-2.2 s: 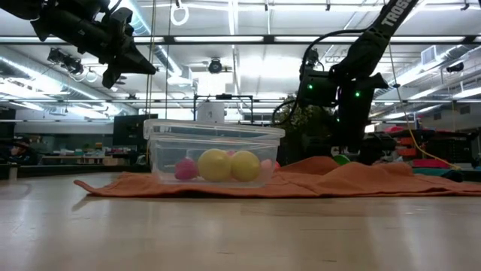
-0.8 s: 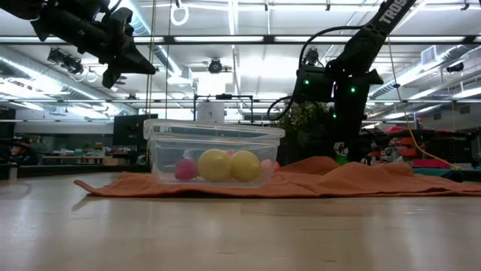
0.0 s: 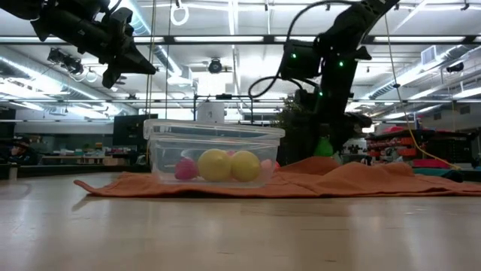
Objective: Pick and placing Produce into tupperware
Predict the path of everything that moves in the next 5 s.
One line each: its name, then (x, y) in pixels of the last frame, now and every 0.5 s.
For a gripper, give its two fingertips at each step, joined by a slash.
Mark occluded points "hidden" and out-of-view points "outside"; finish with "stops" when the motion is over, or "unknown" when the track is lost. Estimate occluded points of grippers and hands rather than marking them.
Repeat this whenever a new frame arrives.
green toy vegetable: (323, 149) (292, 116) (266, 72) (241, 96) (216, 120) (197, 139) (188, 153) (183, 162) stops
robot's right gripper: (309, 158)/(324, 158) (279, 122)/(294, 125) (255, 72)/(263, 83) (226, 52)/(232, 67) (198, 105)/(206, 116) (178, 135)/(187, 146) (180, 144)/(188, 154) (182, 141)/(192, 154) (230, 76)/(238, 92) (250, 103)/(267, 113) (258, 130)/(273, 136)

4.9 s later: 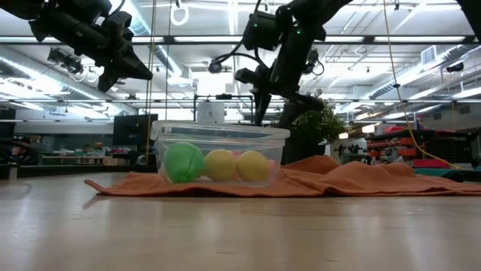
robot's right gripper: (256, 130)/(272, 135) (257, 143)/(273, 147) (255, 142)/(271, 144) (255, 144)/(274, 147) (256, 165)/(277, 167) (259, 166)/(273, 168) (262, 166)/(270, 167) (262, 165)/(264, 165) (256, 167)/(267, 168) (251, 164)/(267, 167) (249, 167)/(264, 170)

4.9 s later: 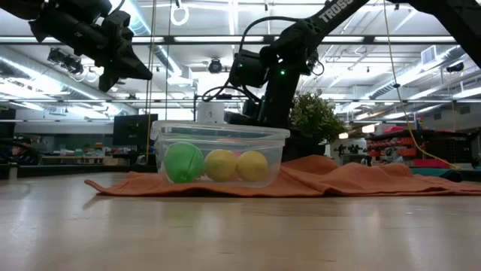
red toy vegetable with green top: hidden hidden hidden (253, 144) (239, 109) (221, 92) (197, 101) (193, 120) (208, 139) (212, 153) (210, 162)
robot's right gripper: (249, 167)/(264, 170) (252, 168)/(261, 170) (251, 164)/(260, 166) (249, 138)/(257, 141) (234, 93)/(242, 100) (215, 75)/(222, 84) (196, 92)/(203, 101) (195, 115)/(201, 120) (205, 132)/(211, 136) (205, 145)/(211, 147) (203, 143)/(214, 149)

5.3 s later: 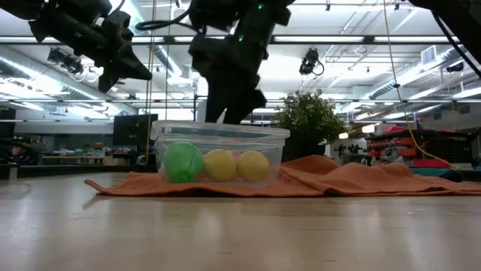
robot's right gripper: (209, 126)/(221, 134) (234, 54)/(236, 57) (286, 37)/(286, 37) (325, 13)/(325, 13) outside outside outside (381, 17)/(381, 17) (374, 43)/(374, 43) (375, 63)/(375, 63) (378, 74)/(378, 74)

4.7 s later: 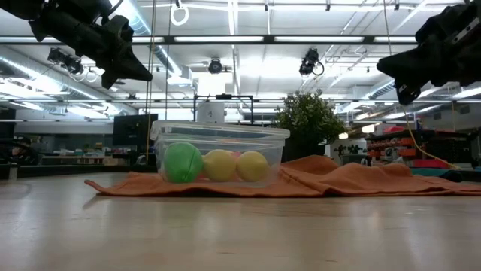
robot's left gripper: (151, 79)/(152, 78) (151, 78)/(152, 77) (147, 21)/(146, 19) (139, 18)/(138, 16) outside outside outside outside outside (127, 41)/(126, 40) (125, 69)/(124, 68)
robot's right gripper: (378, 67)/(378, 67) (378, 78)/(378, 78) stops

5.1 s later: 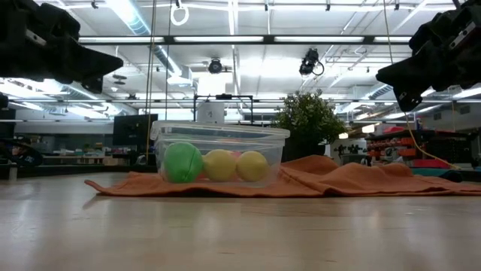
robot's left gripper: (122, 66)/(121, 65) (121, 67)/(121, 67) (122, 79)/(121, 77) (123, 75)/(122, 73) stops

